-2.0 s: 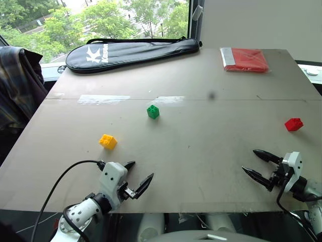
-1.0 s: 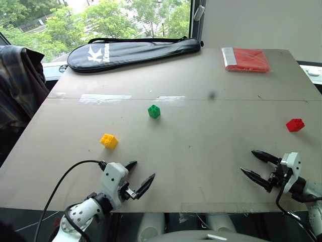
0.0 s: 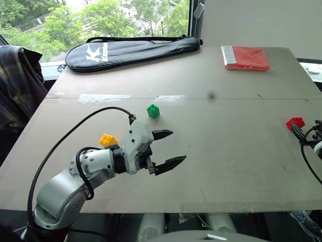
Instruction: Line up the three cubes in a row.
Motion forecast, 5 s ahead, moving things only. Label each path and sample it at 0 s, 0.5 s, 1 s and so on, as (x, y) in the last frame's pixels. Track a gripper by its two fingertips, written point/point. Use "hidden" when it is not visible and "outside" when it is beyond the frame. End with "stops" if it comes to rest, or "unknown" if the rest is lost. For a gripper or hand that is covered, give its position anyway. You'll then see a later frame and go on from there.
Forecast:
red cube block: (295, 124) (295, 124) (292, 123) (252, 134) (228, 141) stops
green cube block: (153, 111) (153, 111) (153, 111) (153, 111) (153, 111) (153, 111) (153, 111) (153, 110) (156, 107) (167, 110) (196, 132)
left gripper: (173, 132)/(186, 156) (173, 135)/(186, 159) (172, 133)/(186, 157) (172, 134)/(184, 158) (170, 136)/(182, 160) (167, 139)/(177, 164) (152, 124)/(167, 138) (145, 108)/(161, 113) (151, 106)/(164, 110) (165, 107)/(173, 115) (196, 127)/(200, 138)
right gripper: (291, 123)/(313, 120) (287, 125)/(306, 122) (287, 124)/(298, 120) (247, 135)/(258, 132) (222, 143)/(235, 140) (220, 146)/(240, 142) (222, 146)/(242, 136) (223, 144)/(240, 131) (221, 145)/(239, 132) (228, 151)/(243, 134) (237, 165)/(248, 143)

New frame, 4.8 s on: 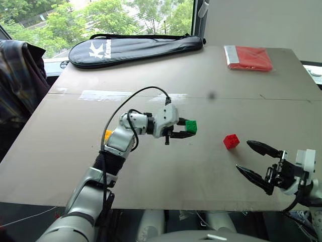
green cube block: (191, 127) (204, 140) (209, 143) stops
yellow cube block: (108, 140) (108, 140) (108, 140) (108, 140) hidden hidden (108, 140) (111, 138) (134, 136) (157, 139) (180, 141)
left gripper: (191, 122)/(195, 133) (204, 135)/(207, 147) (210, 139)/(213, 149) (211, 135)/(214, 154) (180, 124)/(190, 141) (140, 111)/(160, 123) (104, 131)/(129, 134) (105, 135)/(122, 138) (130, 136)/(139, 141) (156, 135)/(161, 146) (182, 134)/(182, 151)
right gripper: (236, 164)/(247, 142) (238, 166)/(251, 144) (239, 164)/(252, 142) (238, 164)/(252, 142) (236, 162)/(247, 138) (232, 160)/(240, 133) (226, 162)/(229, 134) (223, 166)/(226, 137) (226, 168)/(230, 140) (229, 169)/(235, 142) (232, 170)/(240, 144)

